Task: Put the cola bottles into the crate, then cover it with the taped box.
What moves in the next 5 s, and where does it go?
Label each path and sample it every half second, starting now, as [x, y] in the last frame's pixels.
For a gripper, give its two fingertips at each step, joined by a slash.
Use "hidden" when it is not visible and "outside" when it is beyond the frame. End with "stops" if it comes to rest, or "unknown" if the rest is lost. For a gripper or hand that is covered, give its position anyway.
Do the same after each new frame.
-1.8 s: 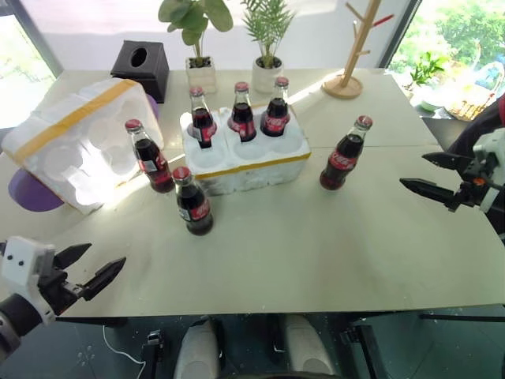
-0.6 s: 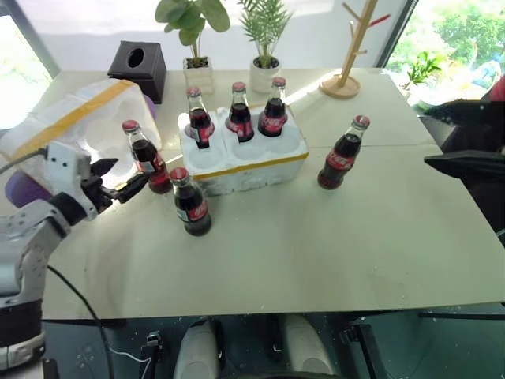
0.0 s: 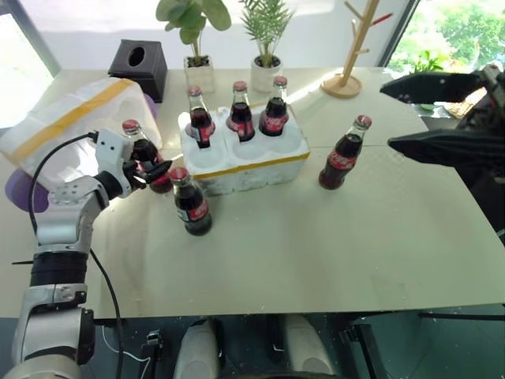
glass cola bottle: [151, 158] [148, 138] [195, 132] [205, 135] [205, 141] [206, 146] [206, 146] [207, 146] stops
glass cola bottle: [193, 203] [198, 201] [194, 203] [193, 203] [193, 203] [193, 203] [193, 203] [212, 177] [235, 146] [255, 130] [256, 137]
left gripper: [145, 153]/[172, 161] [156, 130]/[177, 152] [202, 132]/[218, 148] [199, 146]/[211, 168] [183, 164]/[193, 194] [177, 182]/[185, 220] [195, 192]/[208, 222] [217, 171]/[231, 194] [240, 143]/[255, 158] [262, 124]/[279, 135] [260, 82]/[294, 107]
right gripper: [379, 90]/[387, 142] [377, 86]/[375, 133] [379, 91]/[370, 133] [373, 96]/[365, 136] [364, 99]/[359, 140] [357, 99]/[355, 141] [356, 99]/[352, 139] [357, 101]/[349, 140] [358, 104]/[346, 143] [359, 105]/[344, 144] [357, 114]/[344, 149]

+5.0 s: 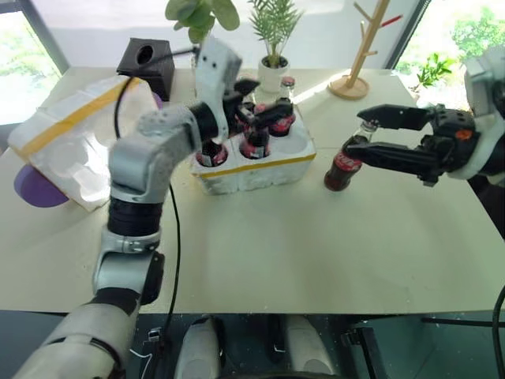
glass cola bottle: [211, 145] [204, 147] stops
glass cola bottle: [256, 137] [250, 138] stops
glass cola bottle: [350, 156] [343, 155] [340, 123] [337, 90] [310, 88] [293, 120] [282, 132] [284, 132] stops
white foam box with yellow tape: [91, 140] [81, 143] [81, 143] [81, 143] [81, 143] [81, 143] [78, 144] [79, 144] [83, 141] [82, 112] [166, 69]
left gripper: [260, 82]/[294, 107] [199, 129]/[207, 167] [195, 136]/[205, 173] [190, 143]/[204, 180] [181, 146]/[196, 182] [145, 143]/[165, 179] outside [6, 180]/[36, 207] [19, 178]/[44, 200] [27, 152]/[47, 168] [85, 79]/[96, 95]
right gripper: [357, 114]/[344, 149] [377, 151]/[352, 169] [355, 120]/[330, 134] [333, 89]/[309, 100] [301, 88]/[278, 97] [302, 103]/[280, 122] [334, 95]/[320, 124] [353, 88]/[343, 123] [355, 96]/[346, 131] [360, 103]/[350, 139] [365, 103]/[353, 136]

